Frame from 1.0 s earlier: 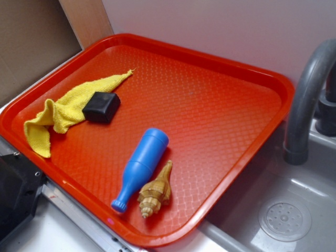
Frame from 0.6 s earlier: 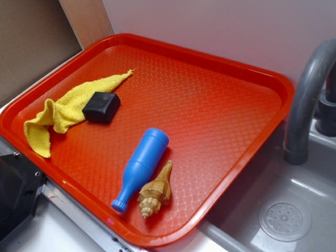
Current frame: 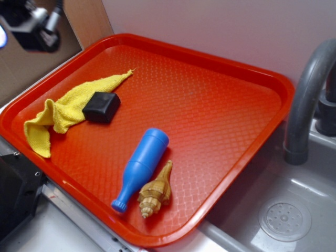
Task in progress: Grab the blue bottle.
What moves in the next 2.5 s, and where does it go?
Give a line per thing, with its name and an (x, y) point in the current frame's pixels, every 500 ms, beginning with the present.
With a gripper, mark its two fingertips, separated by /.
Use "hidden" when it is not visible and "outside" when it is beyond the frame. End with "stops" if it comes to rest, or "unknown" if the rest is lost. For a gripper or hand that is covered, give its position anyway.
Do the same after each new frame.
blue plastic bottle: (142, 167) (142, 167) (142, 167) (141, 167) (135, 158) (123, 136)
black robot gripper: (0, 34)/(33, 50) (67, 92)/(113, 108) (108, 133)/(155, 154) (118, 147)/(161, 169) (117, 140)/(154, 159) (106, 118)/(139, 134)

